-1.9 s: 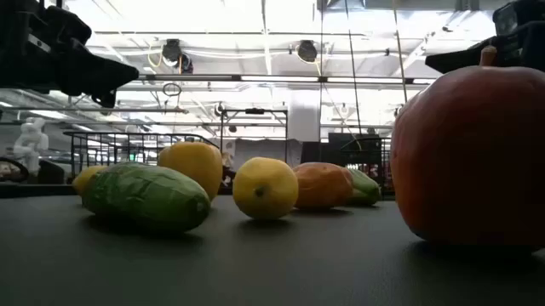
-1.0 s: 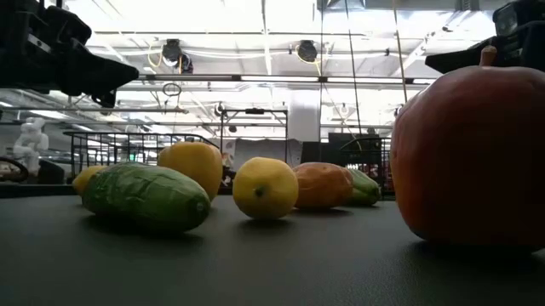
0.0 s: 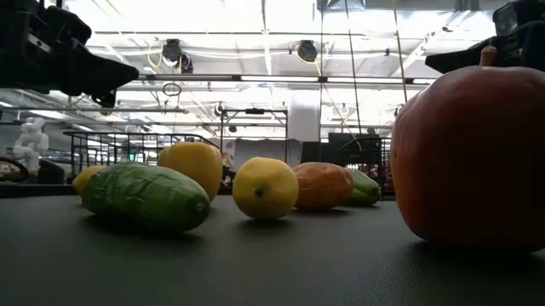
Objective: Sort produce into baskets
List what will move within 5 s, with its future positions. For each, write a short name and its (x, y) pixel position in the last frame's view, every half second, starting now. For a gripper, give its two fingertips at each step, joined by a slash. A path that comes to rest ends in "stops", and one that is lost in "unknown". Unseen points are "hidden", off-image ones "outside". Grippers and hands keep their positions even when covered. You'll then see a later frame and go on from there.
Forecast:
left gripper: (138, 74)/(136, 72) (138, 74)/(136, 72) (138, 74)/(136, 72) (138, 74)/(136, 72) (138, 74)/(136, 72) (138, 74)/(137, 72) (140, 72)/(138, 71) (141, 71)/(140, 69) (138, 24)/(136, 22) (153, 16)/(151, 16) (167, 9)/(166, 9)
right gripper: (426, 59)/(427, 63) (426, 59)/(427, 63) (426, 59)/(427, 63) (426, 59)/(427, 63) (426, 66)/(427, 69) (425, 64)/(427, 67) (419, 0)/(422, 0) (409, 0)/(411, 0) (401, 6)/(403, 9) (395, 35)/(397, 38) (389, 63)/(392, 67)

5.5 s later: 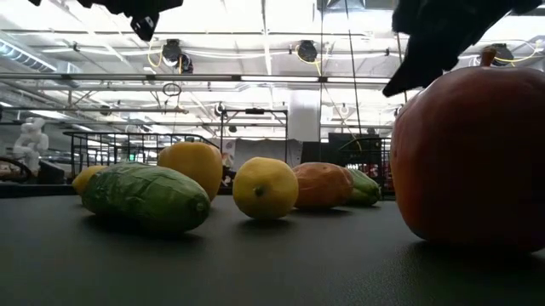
pale green squash: (353, 187) (353, 187) (353, 187) (353, 187) (351, 186) (341, 161) (329, 129) (329, 100) (333, 72) (329, 52) (321, 29)
left gripper: (182, 2)/(181, 3) (182, 0)/(181, 1) (182, 0)/(181, 2) (182, 0)/(181, 2) (182, 1)/(181, 3) (182, 4)/(180, 6) (181, 7)/(179, 10) (181, 9)/(180, 12) (183, 10)/(181, 14) (187, 15)/(185, 18) (198, 22)/(196, 25)
right gripper: (383, 92)/(387, 95) (383, 141)/(390, 146) (368, 171)/(403, 173) (359, 182)/(400, 187) (351, 193)/(370, 200) (340, 170)/(351, 178) (328, 137)/(337, 147) (336, 108)/(339, 123) (348, 79)/(346, 99) (347, 63)/(342, 75) (327, 55)/(327, 37)

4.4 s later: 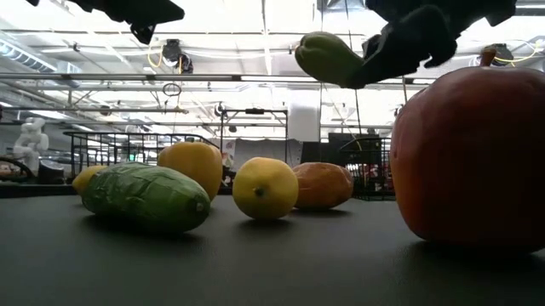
pale green squash: (332, 59) (317, 24) (336, 50) (356, 93) (373, 166) (373, 183) stops
left gripper: (184, 13)/(182, 16) (198, 22)/(196, 25) (199, 19)/(197, 23) (199, 19)/(197, 23) (199, 19)/(197, 23) (198, 26)/(196, 29) (200, 35)/(198, 39) (156, 70)/(162, 68) (115, 118)/(120, 109) (98, 157)/(104, 148) (89, 185)/(101, 175)
right gripper: (353, 66)/(347, 86) (324, 51)/(323, 32) (336, 70)/(346, 54) (350, 107)/(364, 105) (357, 132)/(381, 130) (353, 69)/(374, 80) (363, 57)/(369, 74) (357, 90)/(360, 100) (355, 116)/(359, 122) (354, 121)/(359, 127) (354, 121)/(359, 127)

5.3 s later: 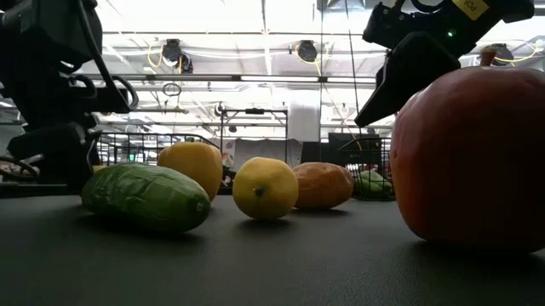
yellow lemon: (100, 184) (114, 164) (153, 60) (164, 29) (171, 17) (174, 14) (178, 69) hidden hidden hidden hidden
left gripper: (87, 194)/(104, 182) (100, 176)/(112, 162) (144, 76)/(153, 50) (155, 48)/(167, 15) (166, 35)/(168, 7) (181, 22)/(167, 15) (182, 82)/(175, 73) (186, 121)/(174, 114) (191, 102)/(176, 102) (185, 76)/(184, 71) (181, 70)/(188, 54)
right gripper: (354, 121)/(359, 127) (354, 121)/(359, 127) (354, 121)/(359, 127) (354, 121)/(359, 127) (354, 121)/(359, 127) (354, 121)/(359, 127) (354, 121)/(359, 127) (354, 121)/(359, 127) (350, 111)/(351, 120) (341, 120)/(340, 129) (331, 144)/(331, 152)

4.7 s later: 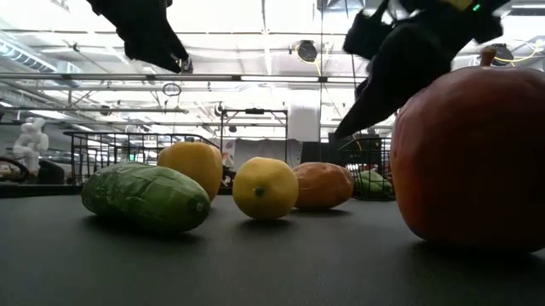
orange-brown potato: (318, 185) (318, 185) (295, 185) (279, 184) (277, 184) (276, 184) (279, 175) (297, 131) (323, 91) (377, 93) (409, 121)
left gripper: (181, 72)/(188, 59) (181, 68)/(187, 50) (185, 76)/(192, 65) (186, 82)/(192, 70) (187, 82)/(193, 69) (187, 82)/(193, 69) (186, 83)/(192, 70) (186, 83)/(192, 70) (186, 83)/(192, 70) (187, 81)/(193, 68) (190, 79)/(195, 64)
right gripper: (337, 130)/(336, 138) (327, 153)/(328, 162) (316, 172)/(323, 181) (301, 162)/(306, 169) (284, 119)/(298, 122) (270, 150)/(296, 161) (263, 165)/(297, 183) (287, 121)/(308, 137) (320, 83)/(328, 98) (373, 95)/(376, 103) (400, 130)/(418, 132)

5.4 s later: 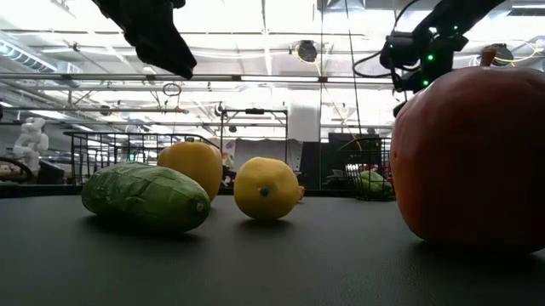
left gripper: (191, 79)/(196, 64) (191, 79)/(196, 64) (192, 78)/(198, 63) (196, 97)/(201, 84) (200, 116)/(204, 105) (195, 123)/(202, 111) (193, 129)/(202, 119) (196, 135)/(205, 130) (195, 143)/(200, 140) (193, 142)/(198, 140) (190, 141)/(195, 139)
right gripper: (407, 141)/(434, 141) (405, 138)/(436, 138) (383, 75)/(404, 82) (376, 93)/(389, 99) (369, 110)/(374, 116) (361, 109)/(364, 115) (357, 107)/(360, 113) stops

